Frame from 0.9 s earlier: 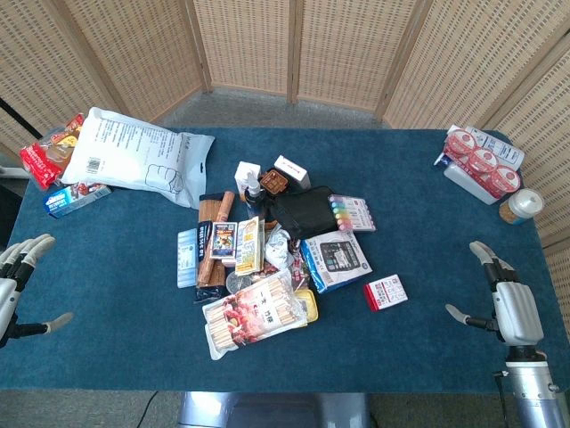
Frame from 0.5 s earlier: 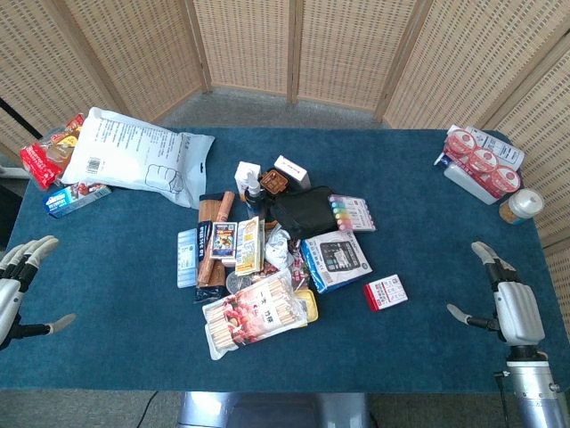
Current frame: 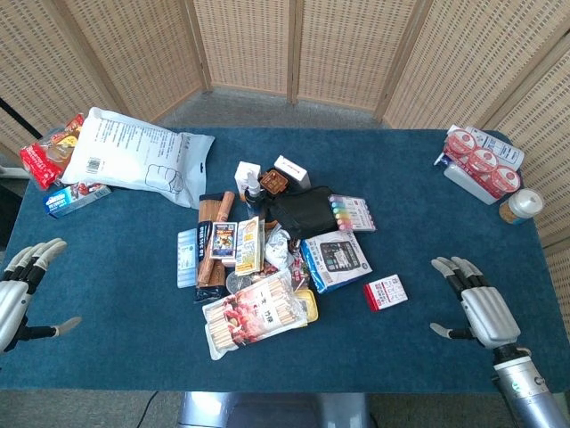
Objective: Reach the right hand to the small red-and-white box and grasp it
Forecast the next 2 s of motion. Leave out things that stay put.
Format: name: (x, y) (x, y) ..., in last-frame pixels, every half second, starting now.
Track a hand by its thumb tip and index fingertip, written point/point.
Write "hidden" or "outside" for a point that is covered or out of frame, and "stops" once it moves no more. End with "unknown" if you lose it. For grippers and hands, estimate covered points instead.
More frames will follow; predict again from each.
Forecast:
left hand: (81, 319)/(66, 243) (77, 315)/(61, 240) (74, 313)/(56, 237) (74, 313)/(56, 238) (77, 315)/(61, 240)
right hand: (431, 325)/(432, 261) (418, 328)/(395, 271) (396, 325)/(370, 272) (389, 314)/(370, 269) (392, 307)/(383, 272)

